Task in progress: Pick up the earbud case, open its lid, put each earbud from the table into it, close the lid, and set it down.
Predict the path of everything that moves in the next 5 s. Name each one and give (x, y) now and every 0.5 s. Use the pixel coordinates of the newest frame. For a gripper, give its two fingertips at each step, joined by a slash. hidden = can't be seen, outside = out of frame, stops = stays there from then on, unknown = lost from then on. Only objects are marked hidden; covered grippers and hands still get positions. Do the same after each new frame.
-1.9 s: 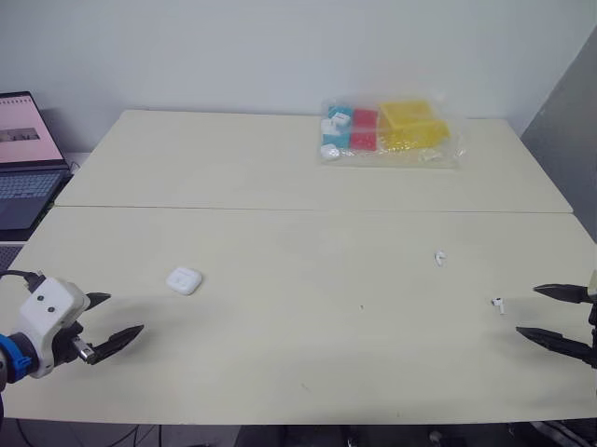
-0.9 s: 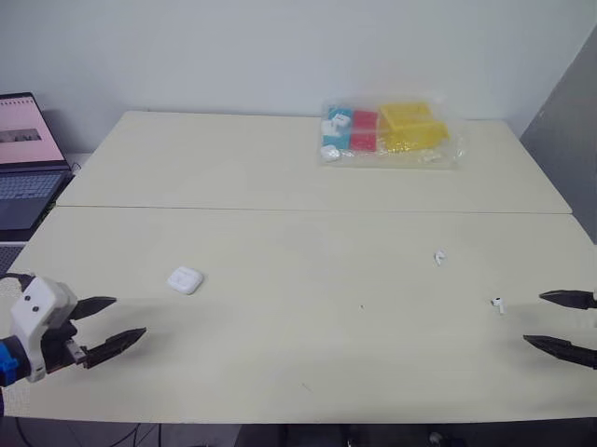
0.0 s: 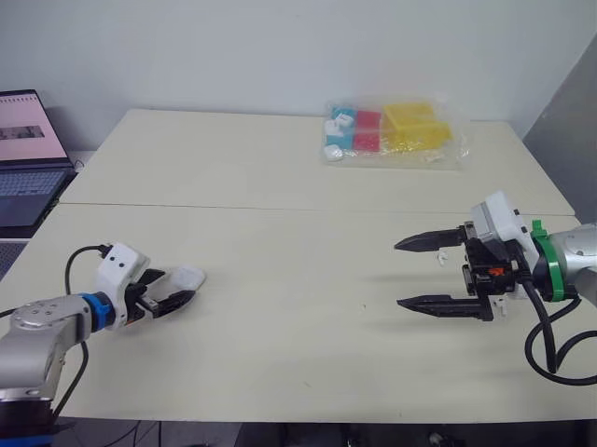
white earbud case: (185, 280) (188, 277) (189, 276) (326, 277) (338, 274) (342, 269) (343, 266) (364, 269) (376, 276) (368, 278) (364, 278)
left gripper: (166, 272)/(196, 291) (176, 267)/(205, 285) (180, 268)/(205, 284) (327, 258)/(335, 295) (341, 255)/(340, 295) (346, 250)/(345, 291) (347, 246)/(350, 286) (334, 255)/(341, 297) (340, 258)/(353, 299) (352, 255)/(365, 297) (355, 260)/(367, 302)
right gripper: (394, 247)/(396, 302) (392, 251)/(396, 307) (389, 254)/(394, 312) (382, 263)/(369, 302) (361, 273)/(343, 296) (351, 270)/(331, 281) (352, 270)/(337, 276) (373, 268)/(363, 278) (382, 266)/(378, 285) (372, 268)/(370, 287) (369, 267)/(368, 286)

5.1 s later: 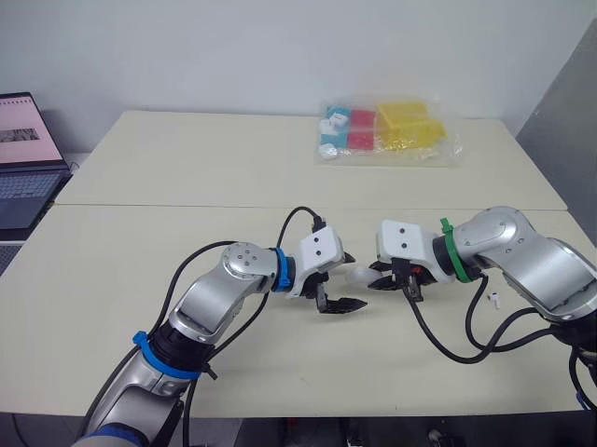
white earbud case: (364, 277) (364, 280) (370, 281) (362, 270) (362, 268) (361, 267) (361, 265) (362, 265) (363, 267) (361, 269) (358, 276)
white earbud: (497, 304) (497, 304) (497, 304) (497, 304) (497, 304) (497, 304) (497, 304) (496, 303) (493, 299) (489, 302) (465, 323)
left gripper: (355, 261)/(368, 304) (355, 270)/(364, 289) (360, 272)/(369, 290) (354, 265)/(364, 280) (354, 266)/(363, 280) (353, 266)/(363, 280) (353, 266)/(363, 280) (353, 267)/(363, 281) (354, 269)/(364, 283) (352, 270)/(362, 285) (349, 277)/(359, 291)
right gripper: (368, 266)/(368, 286) (368, 269)/(368, 290) (371, 266)/(376, 306) (403, 236)/(404, 286) (398, 228)/(395, 279) (392, 221)/(386, 272) (424, 236)/(406, 276) (499, 278)/(462, 293) (512, 290)/(477, 295) (490, 296)/(472, 300) (457, 317)/(456, 329)

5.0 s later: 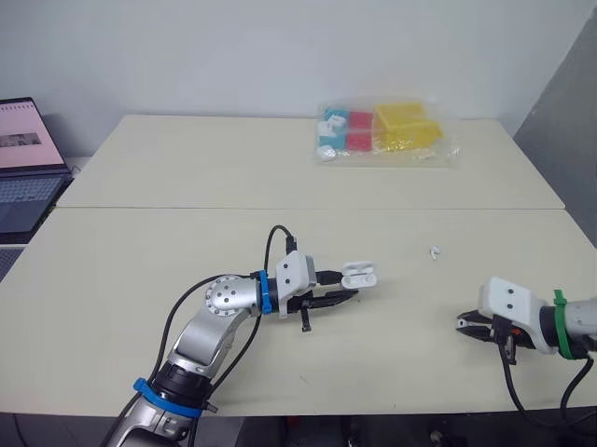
white earbud case: (358, 276) (358, 277) (361, 279) (365, 283) (369, 286) (369, 285) (369, 283) (364, 264) (356, 241) (352, 227) (352, 227)
white earbud: (465, 323) (491, 328) (492, 332) (492, 332) (492, 332) (488, 328) (484, 323) (443, 285) (393, 239) (362, 214) (361, 221)
left gripper: (349, 277)/(359, 291) (349, 278)/(359, 293) (352, 280)/(361, 296) (355, 284)/(365, 299) (359, 287)/(369, 302) (360, 286)/(371, 301) (360, 284)/(371, 298) (355, 266)/(367, 279) (349, 245)/(361, 256) (345, 233)/(358, 242) (345, 233)/(358, 242)
right gripper: (457, 317)/(456, 329) (481, 322)/(485, 335) (473, 303)/(485, 341) (477, 305)/(488, 345) (481, 308)/(490, 349) (479, 311)/(486, 342) (477, 315)/(480, 331) (438, 278)/(437, 290) (391, 230)/(385, 241) (362, 204)/(354, 214) (363, 211)/(354, 222)

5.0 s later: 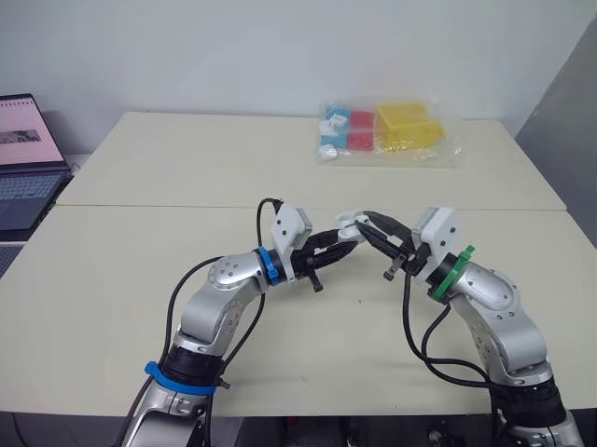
white earbud case: (352, 227) (352, 227) (352, 227) (354, 235) (355, 239) (354, 241) (353, 246) (352, 254) (352, 254) (353, 254) (357, 259)
white earbud: (361, 221) (360, 227) (360, 227) (364, 234) (364, 239) (363, 241) (362, 246) (361, 254) (362, 254) (362, 254) (367, 260)
white earbud: hidden hidden (438, 256) (438, 256) (439, 255) (438, 269) (434, 309) (459, 328) stops
left gripper: (345, 233)/(358, 242) (344, 233)/(357, 242) (343, 233)/(356, 242) (347, 240)/(359, 250) (348, 243)/(360, 254) (347, 245)/(359, 256) (345, 250)/(357, 261) (344, 259)/(356, 269) (345, 259)/(357, 269) (345, 259)/(357, 270) (349, 264)/(361, 275)
right gripper: (363, 211)/(354, 222) (362, 217)/(351, 232) (420, 214)/(396, 241) (440, 237)/(421, 248) (435, 242)/(427, 250) (434, 258)/(429, 269) (428, 301)/(428, 313) (450, 324)/(453, 336) (443, 310)/(454, 341) (457, 303)/(460, 337) (457, 301)/(451, 332)

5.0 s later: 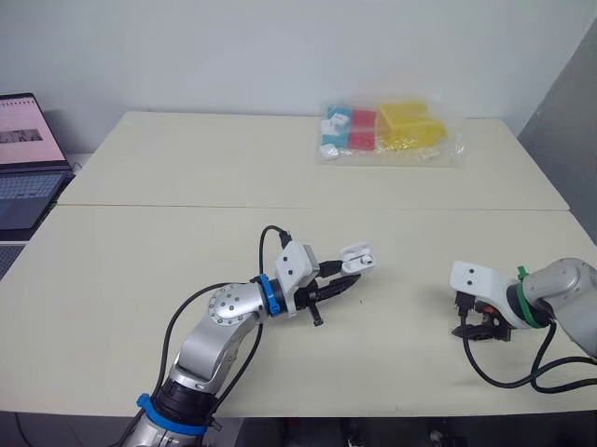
white earbud case: (357, 259) (359, 258) (358, 259) (356, 257) (354, 243) (355, 230) (354, 229) (353, 229) (353, 230) (355, 233) (365, 247)
white earbud: (367, 260) (368, 259) (367, 260) (365, 258) (363, 251) hidden hidden hidden hidden (364, 232) (374, 247)
white earbud: (462, 330) (462, 330) (461, 329) (435, 303) (380, 244) (352, 212) (347, 220) (347, 224) (346, 229) (350, 236) (359, 250)
left gripper: (349, 264)/(361, 275) (351, 263)/(363, 274) (350, 264)/(362, 275) (348, 262)/(361, 272) (348, 248)/(361, 257) (349, 234)/(362, 244) (348, 234)/(361, 243) (346, 234)/(360, 244) (345, 235)/(359, 245) (347, 237)/(361, 248) (356, 250)/(368, 263)
right gripper: (457, 301)/(451, 332) (460, 304)/(455, 337) (459, 313)/(457, 334) (431, 297)/(430, 310) (377, 237)/(373, 249) (352, 204)/(343, 215) (348, 211)/(339, 222) (349, 216)/(340, 227) (350, 219)/(337, 234) (366, 211)/(343, 238) (385, 178)/(374, 194)

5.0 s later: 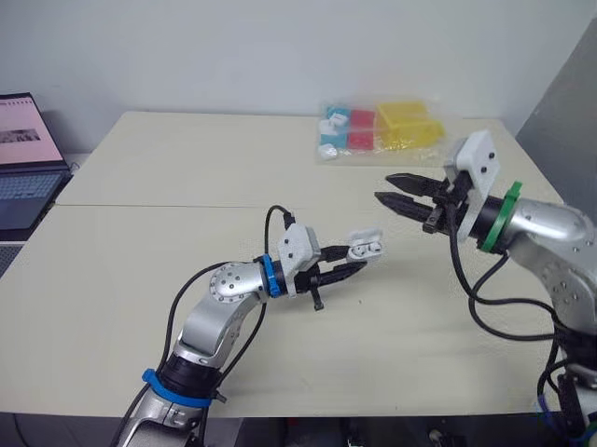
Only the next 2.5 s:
white earbud case: (365, 247) (369, 264) (369, 255) (349, 275) (347, 279) (347, 281)
left gripper: (356, 250)/(368, 263) (361, 259)/(371, 274) (361, 252)/(372, 265) (341, 274)/(355, 285) (316, 273)/(331, 295) (257, 258)/(268, 302)
right gripper: (385, 178)/(374, 194) (367, 245)/(365, 250) (373, 263)/(371, 266) (397, 276)/(396, 279) (402, 272)/(400, 288) (426, 250)/(422, 294)

